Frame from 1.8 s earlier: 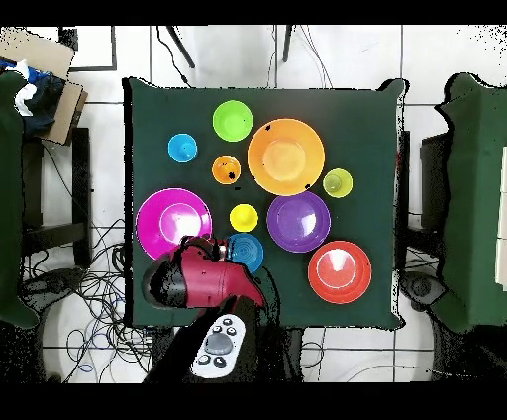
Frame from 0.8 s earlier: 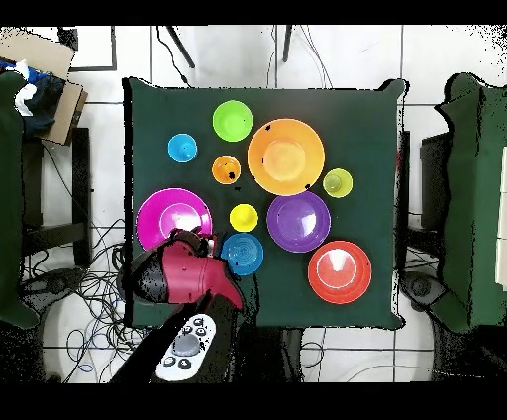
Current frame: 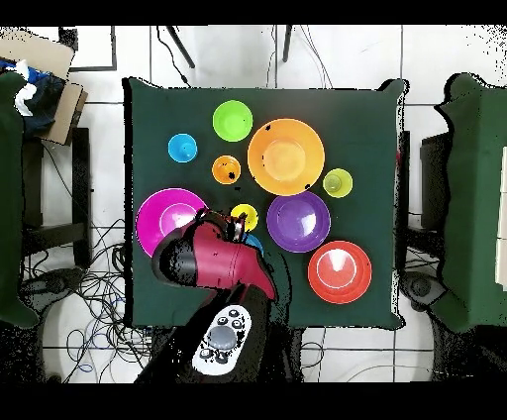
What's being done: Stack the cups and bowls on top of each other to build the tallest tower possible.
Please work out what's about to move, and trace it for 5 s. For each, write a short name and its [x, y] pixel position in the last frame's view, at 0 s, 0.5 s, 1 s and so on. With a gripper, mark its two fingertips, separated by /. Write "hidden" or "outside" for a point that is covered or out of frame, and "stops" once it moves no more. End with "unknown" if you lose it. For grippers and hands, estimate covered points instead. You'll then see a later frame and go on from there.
gripper: [227, 207]/[243, 211] [227, 205]/[242, 210] [228, 203]/[243, 207] [229, 199]/[244, 203] [227, 194]/[241, 198] [225, 188]/[240, 192] [227, 188]/[242, 192] [239, 186]/[253, 191] [241, 185]/[255, 189] [234, 185]/[248, 190] [221, 183]/[236, 188]

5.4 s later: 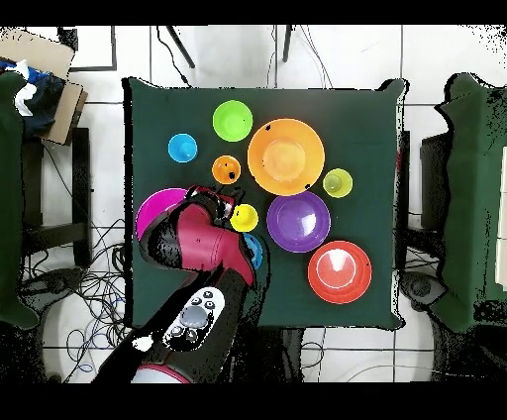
gripper: [221, 183]/[235, 188] [222, 186]/[236, 192] [232, 191]/[247, 197] [247, 190]/[261, 197] [241, 193]/[256, 199] [240, 193]/[254, 200] [241, 194]/[255, 200] [241, 198]/[255, 204] [237, 202]/[251, 208] [226, 199]/[239, 206] [224, 199]/[238, 207]

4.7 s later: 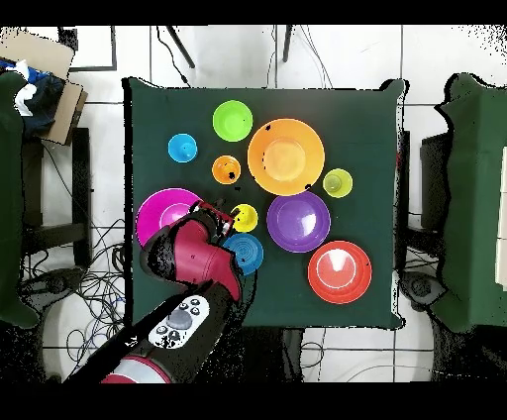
gripper: [223, 199]/[236, 207] [225, 199]/[238, 207] [230, 200]/[242, 208] [245, 202]/[257, 210] [247, 204]/[259, 212] [239, 203]/[251, 211] [229, 201]/[242, 208] [229, 199]/[242, 206] stops

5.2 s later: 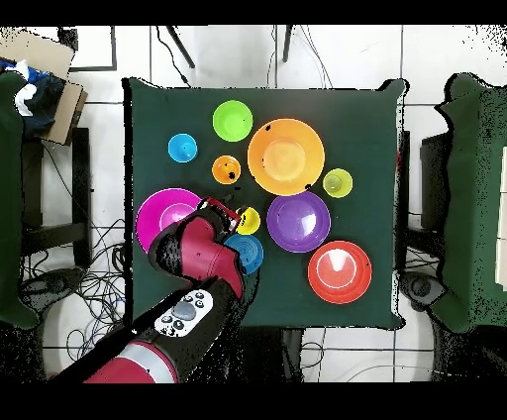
gripper: [231, 195]/[244, 203] [235, 195]/[248, 203] [245, 193]/[257, 202] [244, 193]/[256, 202] [230, 195]/[243, 203] [217, 200]/[230, 208] [222, 205]/[236, 214] [239, 208]/[251, 218] [242, 210]/[254, 220] [242, 215]/[254, 224] [244, 215]/[256, 224]

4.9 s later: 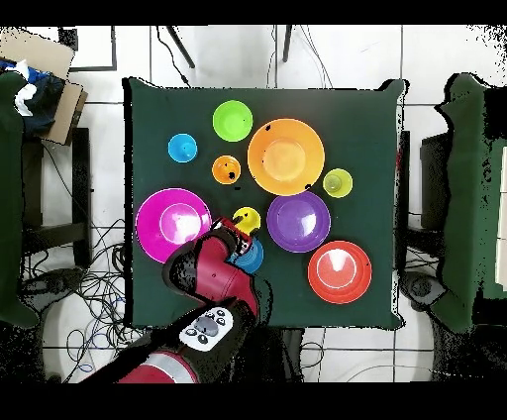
gripper: [243, 217]/[255, 226] [244, 213]/[256, 222] [243, 212]/[255, 221] [242, 212]/[255, 221] [234, 211]/[246, 219] [227, 213]/[239, 222] [228, 213]/[241, 222] [239, 211]/[251, 219] [244, 209]/[255, 217] stops

